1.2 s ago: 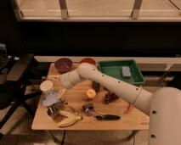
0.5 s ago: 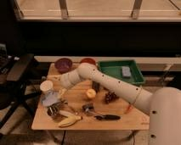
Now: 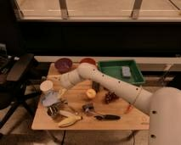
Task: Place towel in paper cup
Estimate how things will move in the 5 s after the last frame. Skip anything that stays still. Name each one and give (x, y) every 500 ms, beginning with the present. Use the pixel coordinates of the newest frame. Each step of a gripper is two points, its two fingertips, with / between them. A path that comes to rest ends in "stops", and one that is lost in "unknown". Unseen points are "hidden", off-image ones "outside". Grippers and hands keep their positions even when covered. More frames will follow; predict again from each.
light blue towel: (51, 99) (51, 99) (51, 99) (51, 99) (51, 99) (51, 99) (51, 99) (51, 100) (55, 94) (55, 82) (49, 76)
robot's right gripper: (58, 97)/(50, 78) (58, 97)/(50, 78) (58, 97)/(50, 78) (59, 102)/(49, 84) (61, 103)/(52, 85) (63, 104)/(55, 86) (59, 105)/(53, 90) (55, 100)/(54, 95) (56, 92)/(55, 91) (56, 79)/(56, 78) (51, 71)/(50, 70)

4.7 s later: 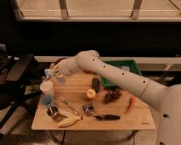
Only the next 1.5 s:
light blue towel: (54, 76) (46, 76) (47, 80) (48, 83)
robot's right gripper: (55, 73)/(54, 72) (48, 73)/(47, 71) (51, 82)/(45, 70) (55, 86)/(47, 69)

